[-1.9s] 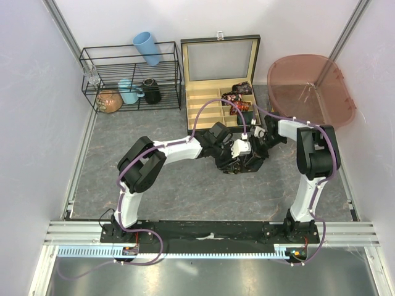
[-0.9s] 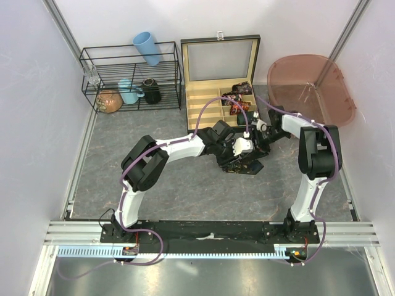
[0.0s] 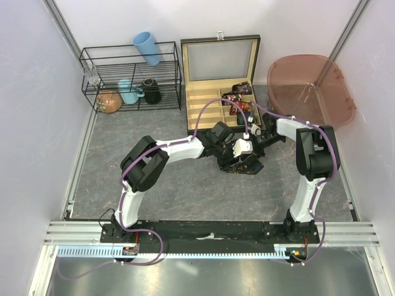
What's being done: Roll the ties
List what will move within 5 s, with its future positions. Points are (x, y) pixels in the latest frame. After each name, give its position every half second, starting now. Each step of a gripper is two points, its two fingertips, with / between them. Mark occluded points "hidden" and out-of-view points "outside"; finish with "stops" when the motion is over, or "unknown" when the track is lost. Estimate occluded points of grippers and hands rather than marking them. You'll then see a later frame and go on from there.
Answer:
robot's left gripper: (233, 160)/(235, 170) (237, 155)/(240, 170) (242, 159)/(244, 170) (237, 162)/(239, 170) (234, 162)/(236, 170) (234, 162)/(235, 170) (233, 163)/(234, 170) (233, 163)/(234, 170) (233, 163)/(234, 170) (233, 163)/(234, 170) (227, 157)/(231, 174)
robot's right gripper: (240, 163)/(240, 163) (248, 165)/(248, 165) (247, 166)/(247, 166) (244, 165)/(244, 165) (245, 155)/(256, 158) (243, 156)/(256, 160) (240, 158)/(251, 164) (238, 157)/(247, 164) (238, 155)/(244, 162) (241, 161)/(241, 161) (242, 159)/(242, 159)

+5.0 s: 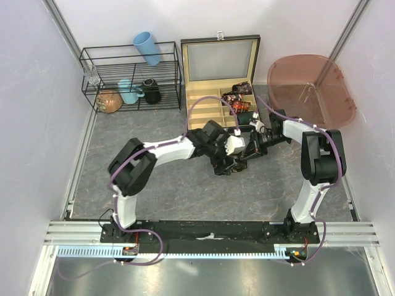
dark gold-patterned tie: (236, 165) (233, 163) (230, 163) (227, 163) (226, 156) (223, 116) (218, 97) (214, 114) (212, 120) stops
robot's left gripper: (226, 156)/(230, 173) (221, 148)/(226, 167) (226, 157)/(228, 176) (226, 153)/(229, 169) (225, 150)/(229, 169) (188, 121)/(199, 138) (164, 135)/(179, 145) (161, 139)/(175, 149) (160, 141)/(175, 151) stops
robot's right gripper: (242, 159)/(242, 159) (239, 159)/(239, 159) (234, 158)/(234, 158) (230, 158)/(230, 158) (229, 151)/(229, 151) (233, 97)/(233, 97) (218, 87)/(218, 87) (215, 108)/(215, 108) (212, 118)/(212, 118) (211, 121)/(211, 121) (211, 124)/(211, 124)

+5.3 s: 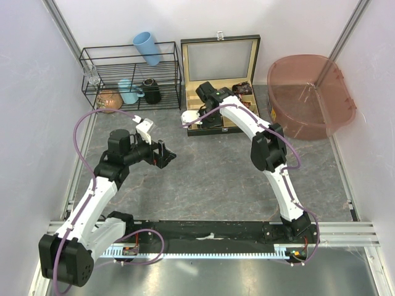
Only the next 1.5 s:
robot's left gripper: (161, 145)/(175, 154) (161, 139)/(176, 147) (161, 117)/(177, 125) (162, 122)/(177, 128)
robot's right gripper: (212, 127)/(211, 123) (212, 128)/(210, 113) (218, 93)/(230, 74) (246, 125)/(263, 119)

